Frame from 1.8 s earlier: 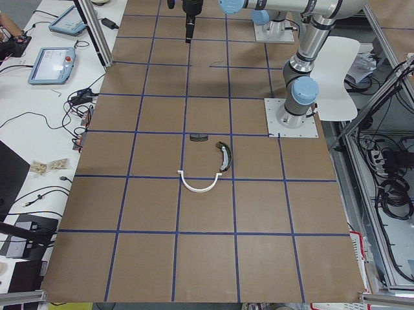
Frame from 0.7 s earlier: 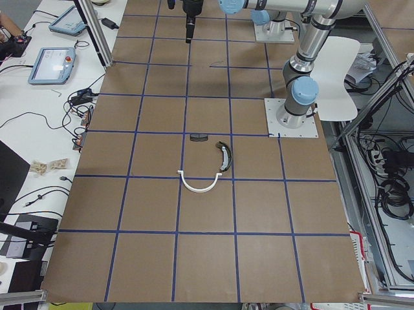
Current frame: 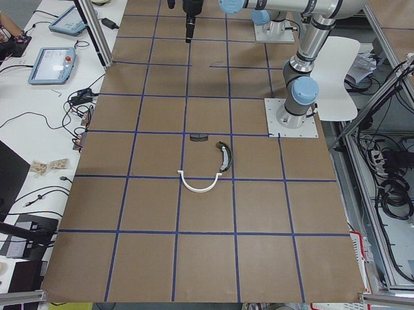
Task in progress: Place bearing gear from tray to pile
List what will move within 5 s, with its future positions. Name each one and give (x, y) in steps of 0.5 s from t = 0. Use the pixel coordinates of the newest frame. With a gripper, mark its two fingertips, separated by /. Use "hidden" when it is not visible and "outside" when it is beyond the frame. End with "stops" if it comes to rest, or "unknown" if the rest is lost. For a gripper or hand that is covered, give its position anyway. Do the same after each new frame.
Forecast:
small black bearing gear: hidden hidden hidden hidden hidden hidden (192, 45) (194, 53) (196, 65) (197, 75) (197, 76)
robot's right gripper: outside outside outside outside outside (184, 15)/(186, 12) (190, 39)/(191, 37) (197, 61)/(198, 59) (199, 72)/(201, 70) (196, 71)/(200, 65) (184, 44)/(192, 37)

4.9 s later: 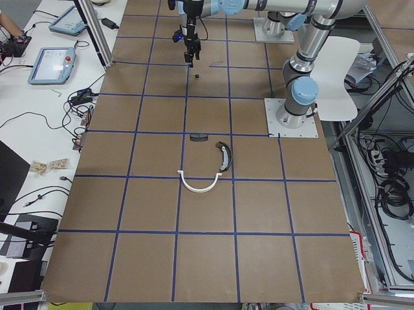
small black bearing gear: (197, 76) (197, 76) (197, 76) (197, 76) (197, 76) hidden hidden hidden (194, 79) (187, 90) (187, 114)
robot's left gripper: (189, 44)/(190, 30) (189, 46)/(190, 32) (200, 52)/(201, 39) (200, 53)/(200, 41) (195, 69)/(195, 58) (198, 81)/(198, 70) (198, 82)/(198, 72) (198, 81)/(197, 75) (196, 78)/(196, 74) (188, 91)/(188, 87) (186, 127)/(187, 123)
robot's right gripper: (184, 49)/(192, 42) (185, 12)/(191, 5) outside outside outside outside outside outside outside outside outside

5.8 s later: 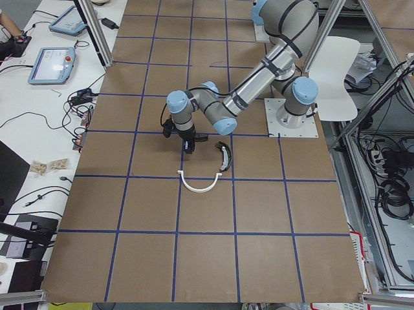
small black bearing gear: hidden hidden (188, 30) (197, 54) (200, 63) (203, 71) stops
robot's left gripper: (192, 155)/(194, 148) (187, 151)/(190, 136) (181, 113)/(183, 98) (185, 66)/(186, 53) (193, 51)/(193, 39) (195, 52)/(195, 40) (204, 57)/(202, 46) (204, 70)/(201, 60) (205, 77)/(203, 67) (205, 79)/(204, 70) (204, 76)/(204, 73)
robot's right gripper: outside (186, 6)/(187, 4) (188, 36)/(190, 34) (199, 59)/(201, 57) (204, 69)/(206, 67) (198, 67)/(205, 59) (185, 36)/(191, 29) (188, 9)/(192, 3) outside outside outside

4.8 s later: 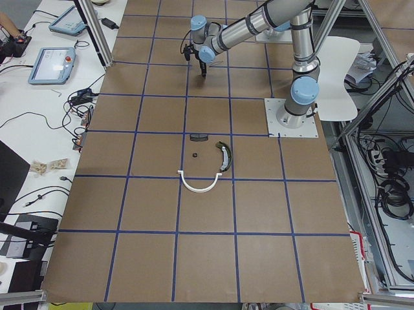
small black bearing gear: (204, 74) (201, 75) (198, 78) (196, 107) (194, 129) (193, 141) (194, 145) stops
robot's left gripper: (205, 77)/(204, 73) (202, 73)/(202, 71) (198, 78)/(198, 76) (195, 106)/(195, 103) (194, 135)/(195, 131) (193, 146)/(193, 142) (194, 150)/(195, 142) (187, 137)/(189, 123) (185, 86)/(185, 73) (188, 49)/(189, 36) (197, 45)/(199, 32)

